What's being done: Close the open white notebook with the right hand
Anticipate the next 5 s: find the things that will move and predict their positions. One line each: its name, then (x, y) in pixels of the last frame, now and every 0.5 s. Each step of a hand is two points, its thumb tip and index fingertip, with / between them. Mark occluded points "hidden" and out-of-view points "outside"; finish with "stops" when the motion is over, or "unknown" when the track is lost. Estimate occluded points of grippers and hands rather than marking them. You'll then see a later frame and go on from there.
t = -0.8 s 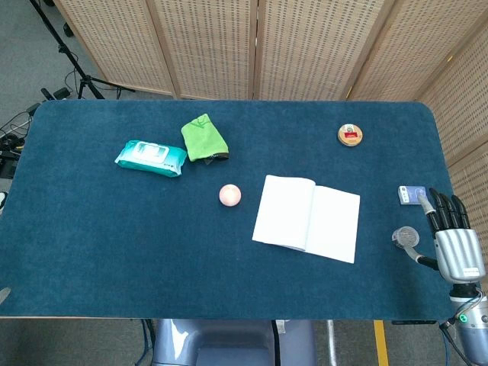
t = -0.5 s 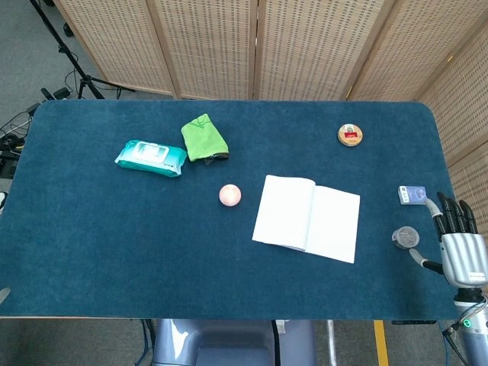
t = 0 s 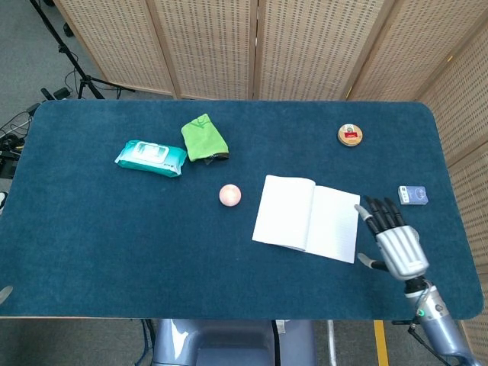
white notebook with yellow spine: (307, 218) (307, 218) (307, 218) (307, 218) (307, 218) (307, 218) (307, 218) (308, 215) (310, 209) (324, 203) (339, 203)
right robot hand: (358, 254)/(355, 205) (303, 252)/(286, 209) (290, 252)/(270, 212) (286, 249)/(266, 210) (286, 244)/(265, 208) (285, 242)/(263, 209) (285, 240)/(263, 208) (286, 238)/(265, 206) (288, 231)/(271, 202) (304, 221)/(294, 192) (325, 219)/(321, 190)
left robot hand: (11, 287)/(0, 242) (15, 280)/(0, 235) (13, 275)/(0, 231) (13, 274)/(0, 230) (13, 275)/(0, 231) (13, 275)/(0, 231) (13, 276)/(0, 231) (14, 276)/(0, 232) (15, 277)/(0, 233) (15, 279)/(0, 235) (17, 282)/(0, 238)

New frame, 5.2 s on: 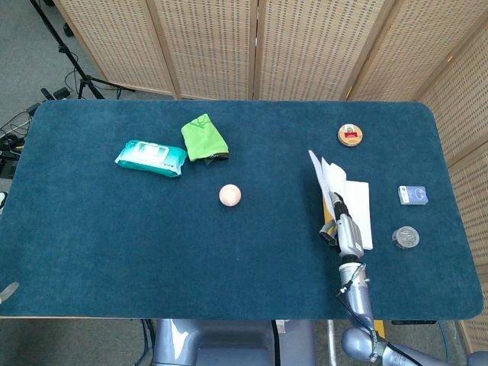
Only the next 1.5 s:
white notebook with yellow spine: (345, 204) (354, 199) (357, 198) (359, 201)
right robot hand: (332, 221)/(330, 192) (347, 217)/(356, 190) (376, 200)/(388, 170) (399, 184)/(413, 154)

